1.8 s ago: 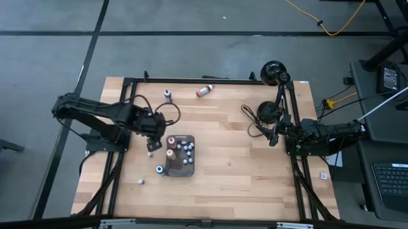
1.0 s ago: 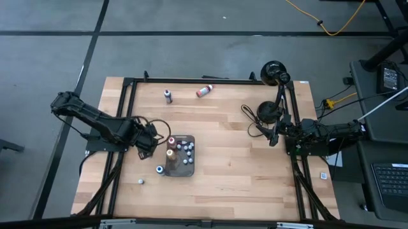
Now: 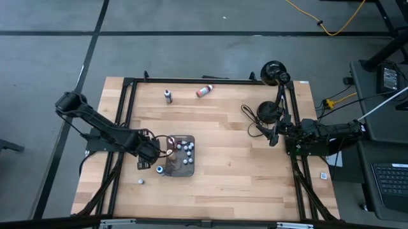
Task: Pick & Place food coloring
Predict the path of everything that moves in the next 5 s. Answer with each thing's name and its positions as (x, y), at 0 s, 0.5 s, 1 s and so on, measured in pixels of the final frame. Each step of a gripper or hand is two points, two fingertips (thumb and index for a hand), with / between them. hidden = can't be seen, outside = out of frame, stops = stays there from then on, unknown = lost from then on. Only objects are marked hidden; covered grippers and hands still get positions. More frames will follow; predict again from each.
robot's left gripper: (149, 147)/(150, 155) (151, 148)/(151, 157) (150, 150)/(150, 155) (151, 152)/(151, 153) (154, 145)/(154, 146) (169, 141)/(169, 143) (181, 148)/(181, 150) (183, 152)/(183, 153) (183, 153)/(183, 154) (182, 154)/(183, 157) (182, 152)/(183, 159)

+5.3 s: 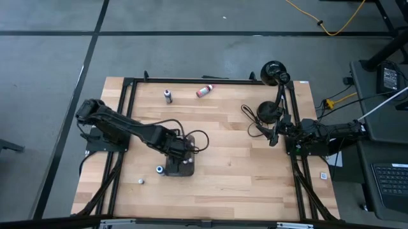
robot's left gripper: (180, 150)/(180, 159) (154, 146)/(155, 155) (140, 157)/(142, 166) (140, 165)/(144, 173) (137, 172)/(142, 180) (140, 179)/(145, 187) (140, 179)/(144, 185) (141, 181)/(142, 183) (153, 167)/(154, 169) (176, 166)/(176, 168) (184, 168)/(184, 170)

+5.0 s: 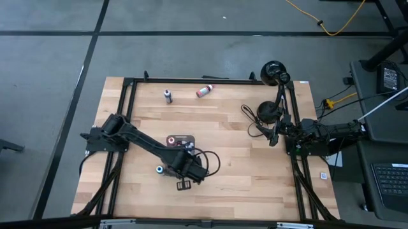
human hand: outside outside outside outside outside outside outside outside (203, 228)/(205, 225) (197, 228)/(199, 222) (192, 227)/(189, 216)
robot's left gripper: (184, 168)/(184, 170) (186, 168)/(187, 170) (186, 166)/(186, 171) (186, 165)/(186, 171) (188, 157)/(189, 163) (196, 130)/(196, 137) (199, 101)/(200, 107) (196, 81)/(200, 89) (200, 80)/(205, 88) (194, 84)/(199, 91) (177, 86)/(182, 93)

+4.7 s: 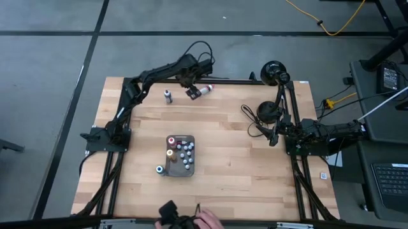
human hand: (193, 228)/(194, 220) (191, 227)/(186, 214) (178, 226)/(172, 212) (176, 225)/(169, 211) outside outside outside outside outside outside outside
robot's left gripper: (183, 85)/(188, 93) (176, 87)/(182, 93) (166, 90)/(172, 97) (165, 91)/(171, 98) (165, 94)/(168, 97) (166, 94)/(168, 97) (162, 119)/(164, 123) (176, 150)/(176, 155) (172, 156)/(174, 160) (169, 158)/(171, 163) (168, 161)/(169, 166)

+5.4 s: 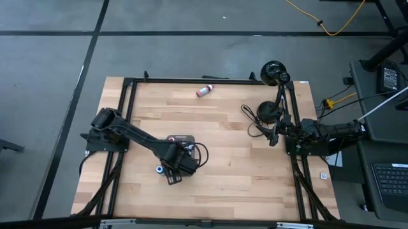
robot's left gripper: (168, 161)/(171, 169) (165, 154)/(169, 165) (156, 161)/(161, 172) (156, 162)/(157, 174) (158, 162)/(158, 173) (160, 162)/(159, 173) (157, 166)/(157, 171) (154, 162)/(154, 167) (171, 159)/(172, 164) (180, 163)/(181, 168) (178, 162)/(179, 167)

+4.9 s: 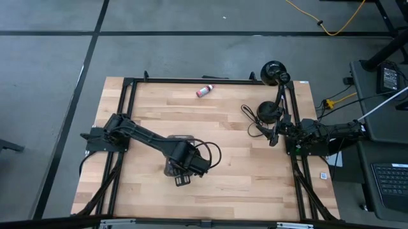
robot's left gripper: (178, 162)/(179, 167) (178, 164)/(179, 169) (175, 166)/(176, 170) (173, 168)/(174, 172) (171, 169)/(172, 174) (172, 167)/(173, 175) (170, 153)/(171, 161) (158, 117)/(164, 128) (142, 88)/(152, 96) (154, 73)/(164, 81) (175, 70)/(183, 77)

